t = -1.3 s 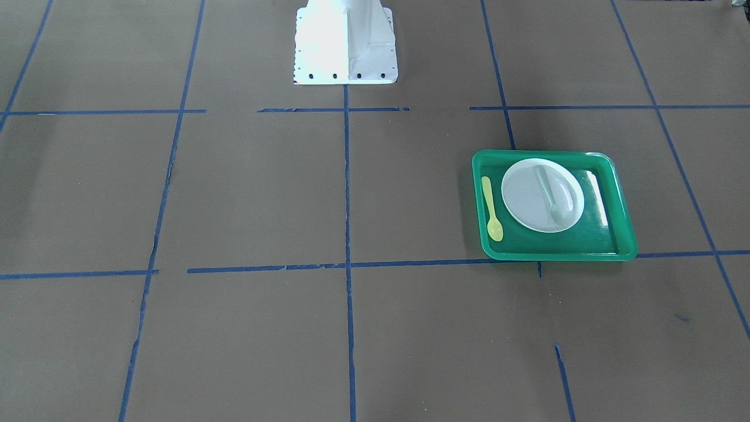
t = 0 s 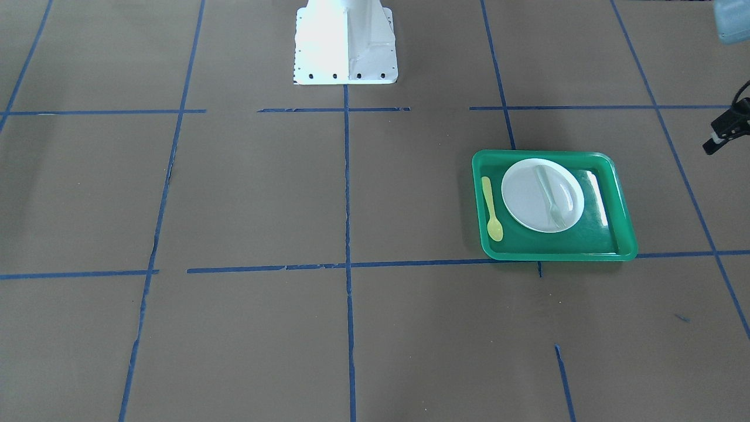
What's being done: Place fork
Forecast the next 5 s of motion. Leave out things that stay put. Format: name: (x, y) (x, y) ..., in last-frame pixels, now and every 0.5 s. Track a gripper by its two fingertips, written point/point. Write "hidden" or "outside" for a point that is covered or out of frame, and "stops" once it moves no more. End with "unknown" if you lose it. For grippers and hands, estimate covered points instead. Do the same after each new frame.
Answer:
pale plastic fork: (548, 195) (548, 195) (548, 195) (548, 195) (548, 195) (548, 195) (548, 195) (549, 194) (562, 185) (587, 193) (594, 198)
robot's left gripper: outside/(709, 151) (687, 172)/(644, 166) (627, 184)/(585, 179) (585, 199)/(545, 198) (571, 204)/(534, 203) (562, 205)/(535, 204) (556, 205)/(539, 205) (549, 204)/(543, 203) (560, 194)/(554, 193) (589, 201)/(583, 200) (600, 207)/(594, 206)

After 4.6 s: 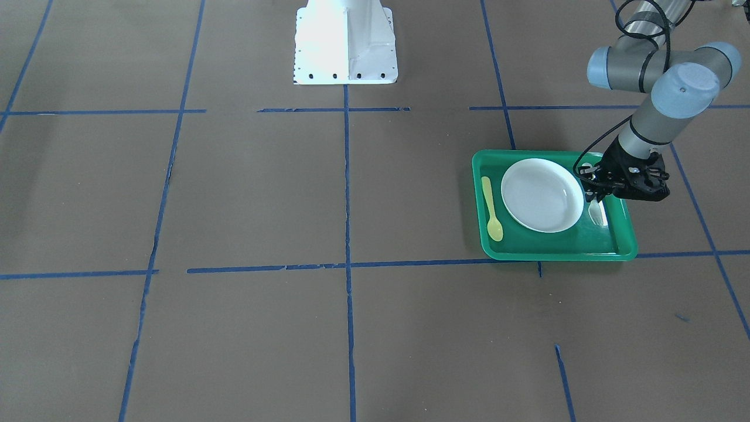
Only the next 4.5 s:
robot's left gripper: (593, 203)/(586, 202) (602, 207)/(596, 207) (609, 209)/(598, 208) (657, 211)/(613, 206) (747, 202)/(696, 191) outside outside outside outside outside

